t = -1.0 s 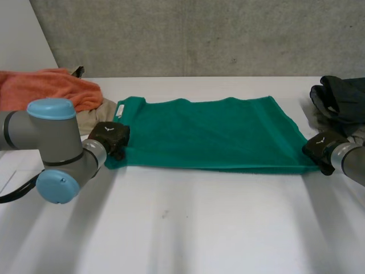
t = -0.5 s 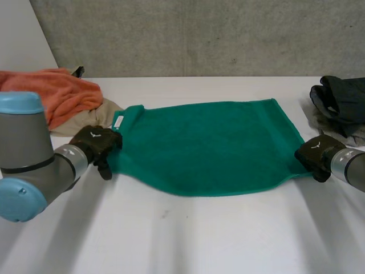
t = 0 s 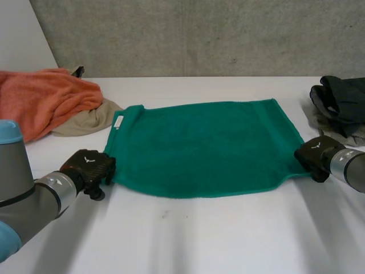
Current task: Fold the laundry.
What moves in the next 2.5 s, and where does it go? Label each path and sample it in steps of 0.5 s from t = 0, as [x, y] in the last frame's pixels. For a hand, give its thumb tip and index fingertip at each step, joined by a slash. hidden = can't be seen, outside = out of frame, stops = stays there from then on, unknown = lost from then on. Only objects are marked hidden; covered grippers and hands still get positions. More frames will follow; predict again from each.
left black-gloved robot hand: [100, 197]/[109, 182] [107, 189]/[117, 169] [118, 177]/[129, 158] [113, 170]/[126, 154] [114, 172]/[126, 157] [115, 170]/[129, 154]
right black-gloved robot hand: [318, 180]/[301, 164] [317, 184]/[299, 167] [317, 185]/[300, 169] [315, 186]/[298, 170] stops

